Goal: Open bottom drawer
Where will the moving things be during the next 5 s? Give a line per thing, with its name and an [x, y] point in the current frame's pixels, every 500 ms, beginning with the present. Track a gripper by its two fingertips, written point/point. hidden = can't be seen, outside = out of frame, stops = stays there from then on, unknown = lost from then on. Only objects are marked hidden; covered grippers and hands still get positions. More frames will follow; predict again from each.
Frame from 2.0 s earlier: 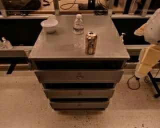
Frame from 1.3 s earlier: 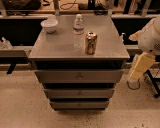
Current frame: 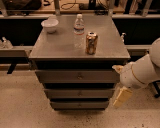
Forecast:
robot gripper: [112, 67]/[114, 106] [112, 74]/[113, 113] [111, 82]/[112, 119] [107, 91]/[109, 125] [95, 104]/[101, 127] [95, 102]/[101, 127] [101, 104]/[106, 127] [105, 104]/[109, 127] [102, 105]/[107, 127] [100, 107]/[105, 127] [98, 106]/[104, 127]

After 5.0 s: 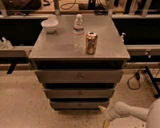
robot gripper: [98, 106]/[104, 127] [98, 104]/[102, 125] [97, 102]/[100, 122] [97, 100]/[98, 119] [97, 99]/[97, 115] [96, 101]/[96, 112] [96, 105]/[96, 110] [96, 105]/[96, 110] [96, 105]/[96, 110] [97, 104]/[97, 113] [97, 101]/[99, 121]

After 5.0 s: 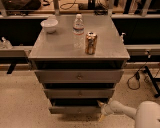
robot gripper: [97, 101]/[99, 121] [96, 101]/[98, 121] [96, 104]/[96, 119] [96, 105]/[96, 118] [96, 105]/[96, 116] [96, 106]/[96, 115] [96, 106]/[96, 115] [96, 106]/[97, 123] [96, 105]/[100, 127] [95, 104]/[99, 125] [94, 103]/[98, 123]

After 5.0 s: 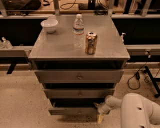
robot gripper: [94, 103]/[98, 123] [93, 105]/[95, 119] [93, 107]/[94, 116] [93, 108]/[94, 114] [93, 108]/[94, 114] [93, 108]/[94, 118] [93, 106]/[97, 124] [93, 104]/[98, 124] [93, 103]/[98, 124] [93, 105]/[97, 121] [94, 107]/[96, 119]

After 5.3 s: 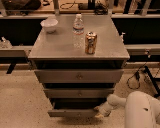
gray drawer with round knob: [79, 109] [79, 109] [79, 110] [80, 111] [80, 111] [80, 111] [80, 111] [80, 111] [80, 111] [80, 112] [80, 113]
robot gripper: [94, 109]/[95, 117] [94, 111]/[95, 117] [94, 113]/[95, 117] [94, 113]/[96, 119] [94, 110]/[97, 123] [93, 108]/[99, 127] [93, 107]/[100, 127] [94, 110]/[99, 127] [94, 112]/[96, 127] [94, 115]/[95, 124] [94, 117]/[95, 123]

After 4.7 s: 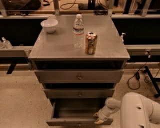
robot gripper: [94, 116]/[94, 123] [94, 117]/[95, 124] [94, 118]/[95, 124] [93, 118]/[95, 125] [92, 117]/[97, 127] [92, 115]/[100, 127] [92, 112]/[99, 127] [92, 117]/[95, 126] [94, 121]/[95, 122] [95, 118]/[96, 119] [94, 115]/[95, 117]

